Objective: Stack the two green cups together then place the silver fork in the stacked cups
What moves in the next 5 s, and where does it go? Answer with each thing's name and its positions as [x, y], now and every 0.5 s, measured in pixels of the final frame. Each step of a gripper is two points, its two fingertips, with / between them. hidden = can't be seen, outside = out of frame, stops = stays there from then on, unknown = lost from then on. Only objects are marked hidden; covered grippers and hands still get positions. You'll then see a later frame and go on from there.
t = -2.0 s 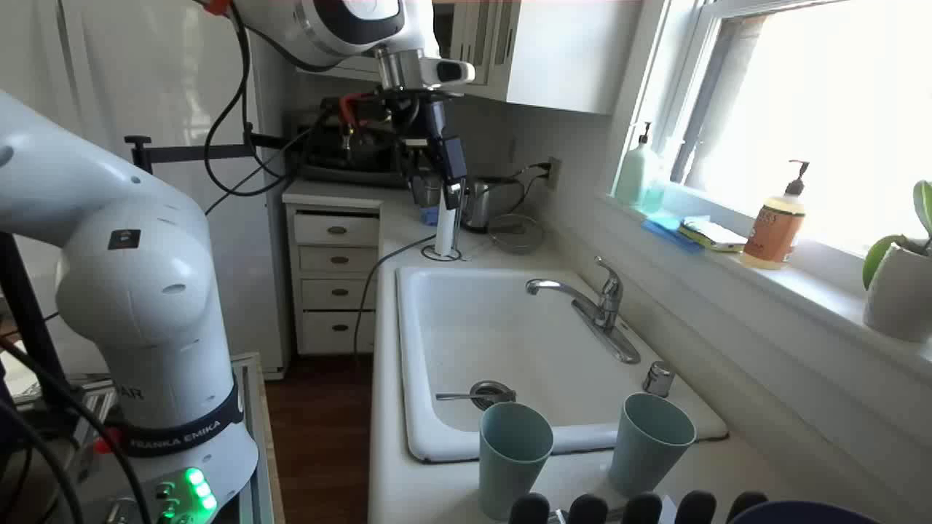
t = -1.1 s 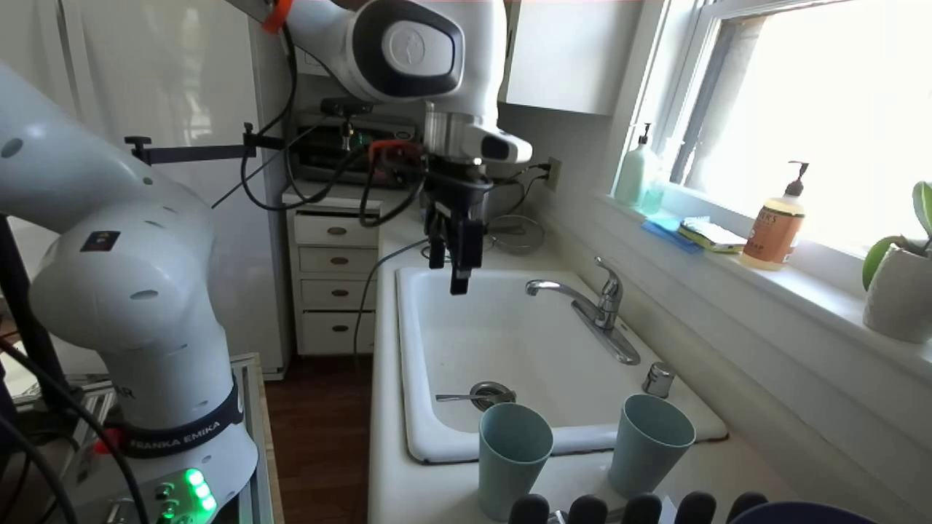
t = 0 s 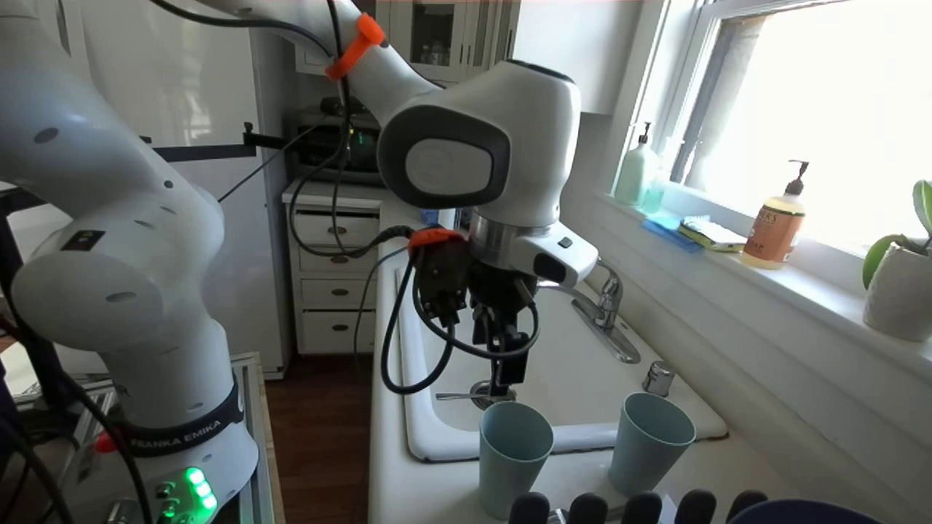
green cup: [514, 458] [514, 458] [520, 458] [536, 457] [584, 387] [645, 318] [667, 352] [670, 382] [663, 423] [658, 432] [657, 438]
gripper: [497, 391]/[481, 344] [514, 425]/[499, 380] [514, 442]/[508, 422] [530, 429]/[529, 427] [567, 365]/[566, 363] [628, 289]/[626, 288] [651, 325]/[649, 324] [656, 355]/[654, 354] [660, 384]/[650, 374] [652, 378]/[625, 350] [596, 380]/[563, 342]

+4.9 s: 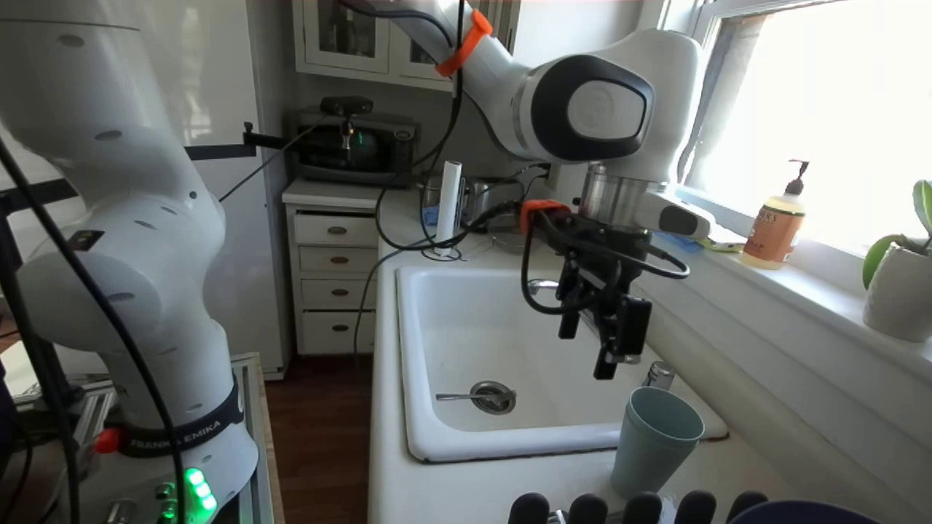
silver fork: [606, 514] [606, 514] [606, 514] [606, 514] [606, 514] [606, 514] [604, 512] [591, 500] [590, 491] [583, 473] [567, 415]
gripper: [605, 375]/[571, 338] [549, 439]/[524, 390] [553, 481]/[529, 429] [557, 506]/[531, 454] outside/[535, 475] outside/[537, 478] outside/[532, 480] [552, 522]/[534, 489] [538, 493]/[535, 488] [525, 471]/[525, 470] [502, 405]/[501, 404]

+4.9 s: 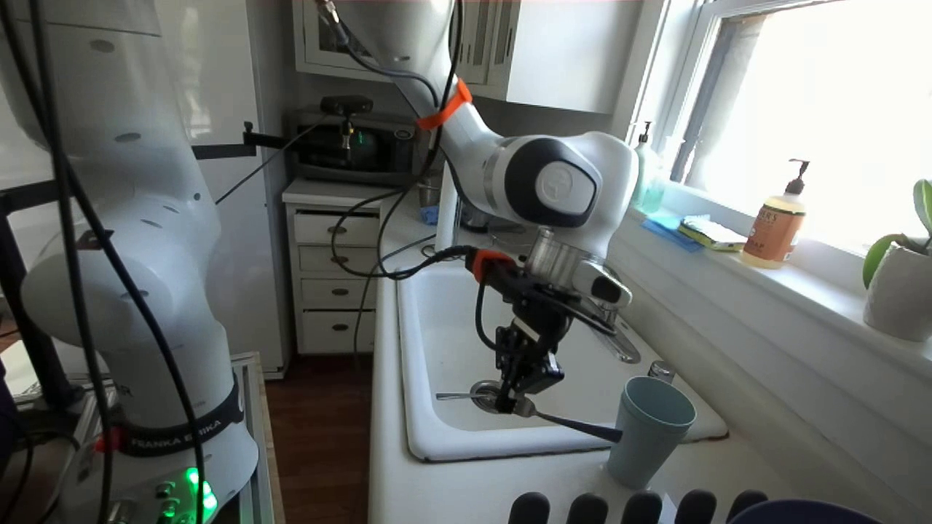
silver fork: [561, 421] [606, 381] [651, 342] [695, 328] [696, 345] [647, 330] [613, 317] [612, 346] [613, 364] [613, 373] [617, 386]
gripper: [504, 413]/[503, 412] [498, 364]/[497, 363] [585, 322]/[584, 321] [635, 346]/[634, 346] [643, 376]/[642, 376] [582, 324]/[581, 323] [558, 305]/[557, 304] [559, 323]/[558, 322] [564, 335]/[564, 334] [567, 343]/[567, 342] [575, 355]/[575, 354]

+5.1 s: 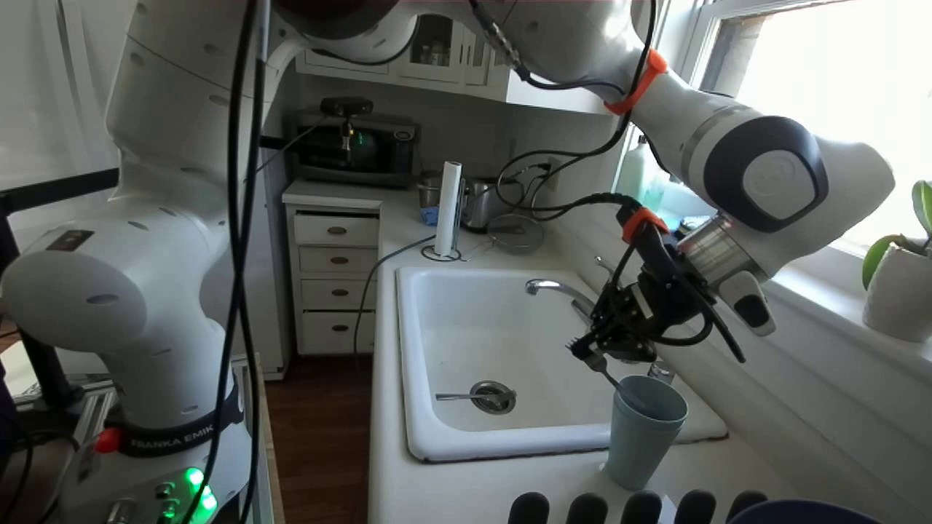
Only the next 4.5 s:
green cup: [645, 428] [648, 429] [656, 432] [657, 432] [657, 432] [664, 438] stops
green cup: [642, 438] [645, 438] [652, 441] [654, 441] [654, 441] [661, 446] stops
silver fork: [617, 387] [623, 389] [634, 396] [638, 400] [639, 405] [646, 414] [654, 414] [662, 413] stops
gripper: [576, 354]/[576, 353] [587, 353]/[587, 352] [597, 349]/[597, 348] [604, 353]/[604, 352] [607, 354]/[607, 352] [614, 365]/[615, 360] [624, 387]/[626, 354] [644, 380]/[642, 332] [711, 356]/[687, 314] [739, 334]/[707, 296]

